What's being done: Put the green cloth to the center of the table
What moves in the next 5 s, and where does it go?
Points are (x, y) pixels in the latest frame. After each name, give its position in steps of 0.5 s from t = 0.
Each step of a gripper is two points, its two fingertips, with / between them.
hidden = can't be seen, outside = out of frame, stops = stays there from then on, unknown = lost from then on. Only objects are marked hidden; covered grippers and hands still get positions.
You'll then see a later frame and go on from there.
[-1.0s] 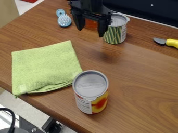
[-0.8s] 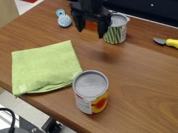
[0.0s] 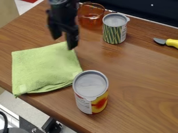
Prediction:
green cloth: (45, 67) (45, 67) (45, 67) (45, 67) (46, 66) (48, 62) (53, 58) (58, 55) (63, 54) (69, 55) (71, 57)
black robot gripper: (56, 39)/(71, 49) (42, 51)/(50, 59) (41, 60)/(43, 62) (44, 64)/(46, 66) (46, 65)/(48, 66) (49, 61)/(51, 62) (53, 57)/(55, 58) (58, 54)/(61, 54) (63, 53)/(66, 53) (69, 54)/(72, 55) (71, 55)/(74, 56)

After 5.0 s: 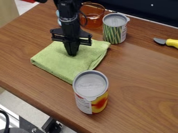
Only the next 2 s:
black robot gripper: (71, 55)/(74, 56) (73, 51)/(76, 51) (73, 44)/(76, 44) (65, 36)/(68, 37) (50, 30)/(53, 31)

